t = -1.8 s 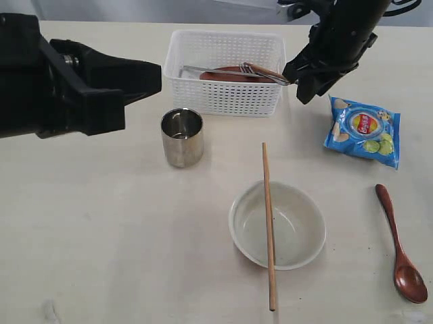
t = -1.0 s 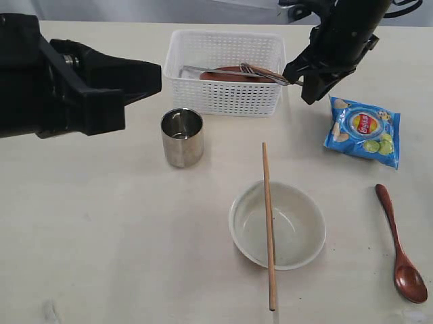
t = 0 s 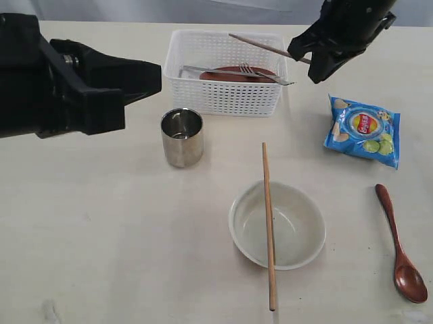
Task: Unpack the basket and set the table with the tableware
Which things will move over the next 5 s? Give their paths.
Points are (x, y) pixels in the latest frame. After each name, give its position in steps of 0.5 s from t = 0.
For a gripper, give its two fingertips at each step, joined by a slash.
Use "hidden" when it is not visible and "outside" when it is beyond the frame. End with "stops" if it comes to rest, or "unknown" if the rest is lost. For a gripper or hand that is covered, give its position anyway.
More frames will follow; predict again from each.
wooden chopstick: (270, 48) (314, 9) (322, 161) (311, 155) (300, 149) (298, 147) (295, 145) (291, 134) (275, 199) (302, 216) (317, 207)
robot's left gripper: (162, 78)/(162, 78) (162, 68)/(162, 68) (182, 93)/(208, 89) (268, 124)/(299, 123) (283, 143)/(314, 138) (295, 144)/(301, 141) (300, 139)/(304, 138) (299, 129)/(303, 128) (285, 192)/(289, 192) (309, 205)/(313, 204) (324, 198)/(328, 197)
robot's right gripper: (314, 79)/(317, 78) (353, 65)/(357, 65) (336, 242)/(339, 242) (313, 235)/(316, 235) (313, 235)/(316, 235) (314, 239)/(317, 238) (311, 242)/(323, 241) (321, 245)/(360, 235) (425, 184)/outside (409, 194)/outside (322, 272)/(364, 258)

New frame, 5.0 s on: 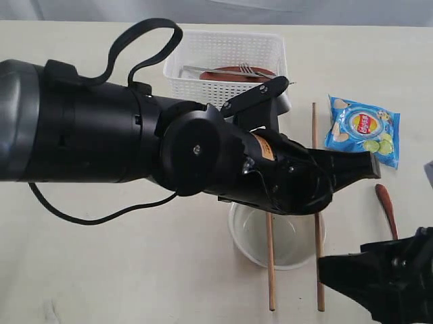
wooden chopstick: (317, 207) (313, 202) (310, 197) (307, 193) (309, 191) (309, 188) (307, 181) (304, 173) (298, 190) (292, 206) (288, 215)
robot's left gripper: (324, 198)/(328, 197) (323, 198)/(328, 198) (322, 200)/(326, 199) (312, 183)/(316, 182) (315, 181)/(319, 180) (315, 182)/(319, 181) (305, 176)/(341, 169) (275, 173)/(309, 169) (260, 106)/(287, 106) (191, 48)/(192, 48) (190, 43)/(190, 43)
robot's right gripper: (322, 272)/(364, 258) (296, 264)/(324, 258) (288, 263)/(326, 257) (303, 267)/(344, 261) (293, 254)/(324, 251) (307, 253)/(312, 253) (302, 245)/(307, 244) (304, 237)/(308, 237) (322, 243)/(326, 243) (297, 268)/(302, 269) (284, 269)/(289, 270)

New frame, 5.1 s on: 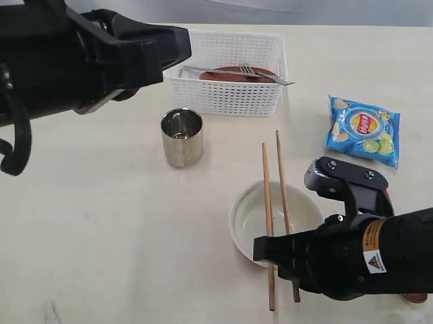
wooden chopstick: (287, 216) (287, 216) (294, 223) (295, 235) (294, 230) (292, 230) (288, 232) stops
robot's right gripper: (284, 268)/(288, 269) (284, 268)/(288, 269) (293, 278)/(297, 278) (295, 289)/(299, 289) (293, 283)/(297, 283) (293, 283)/(298, 284) (287, 284)/(292, 285) (287, 285)/(292, 285) (287, 285)/(292, 285) (278, 284)/(301, 286) (277, 283)/(301, 286)

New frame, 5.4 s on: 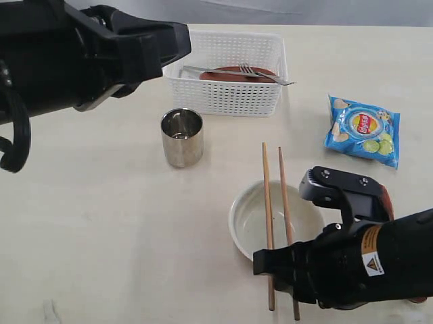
robot's left gripper: (190, 39)/(190, 39) (189, 39)/(190, 38) (190, 49)/(191, 49) (191, 59)/(191, 59) (191, 59)/(191, 59) (191, 67)/(191, 67) (190, 66)/(191, 66) (190, 71)/(190, 71) stops
robot's right gripper: (276, 280)/(299, 283) (274, 274)/(298, 276) (361, 99)/(390, 92) (352, 51)/(374, 51) (283, 45)/(300, 50) (283, 50)/(302, 55) (324, 61)/(344, 69) (290, 77)/(304, 91) (283, 78)/(296, 93) (285, 83)/(293, 92) (286, 84)/(290, 88)

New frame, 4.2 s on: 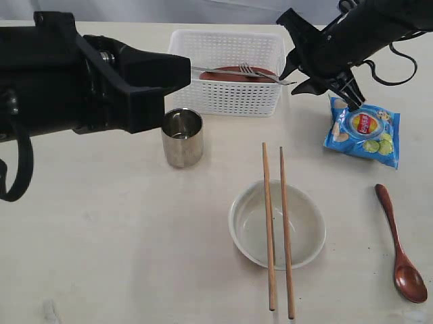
silver metal fork: (267, 76) (268, 73) (270, 71) (272, 65) (269, 55) (267, 45) (237, 68) (208, 91) (182, 116) (162, 132) (153, 131)
robot's left gripper: (190, 71)/(190, 71) (190, 71)/(190, 71) (190, 71)/(190, 71) (190, 71)/(190, 71) (190, 71)/(190, 71) (188, 80)/(189, 80) (149, 18)/(149, 18) (113, 41)/(114, 42) (131, 85)/(134, 97) (160, 111)/(161, 165) (185, 118)/(188, 169)
robot's right gripper: (283, 78)/(296, 93) (286, 85)/(290, 89) (288, 78)/(290, 81) (290, 68)/(291, 69) (293, 56)/(294, 58) (294, 45)/(296, 46) (297, 48)/(299, 49) (267, 78)/(269, 78) (229, 115)/(230, 115) (219, 114)/(221, 114) (213, 114)/(215, 114)

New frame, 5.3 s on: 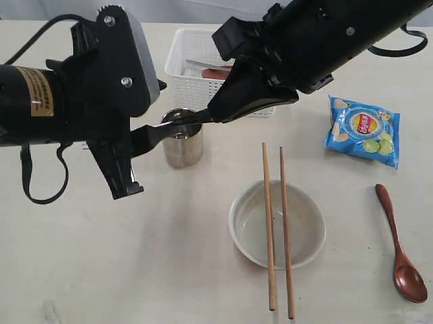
silver metal fork: (150, 130) (149, 131) (147, 124) (142, 117) (110, 129) (119, 223) (166, 247) (186, 251) (196, 254) (205, 257) (202, 258)
robot's left gripper: (162, 89)/(174, 134) (165, 101)/(173, 136) (167, 122)/(167, 124) (163, 125)/(164, 127) (130, 129)/(131, 130) (141, 219)/(142, 220) (173, 257)/(175, 257) (189, 256)/(190, 256) (199, 253)/(200, 253) (202, 252)/(210, 253) (192, 252)/(210, 253)
robot's right gripper: (213, 114)/(215, 114) (212, 113)/(214, 113) (209, 107)/(211, 107) (195, 106)/(226, 110) (291, 78)/(328, 76) (357, 53)/(399, 45) (384, 17)/(430, 8) (391, 11)/outside stops

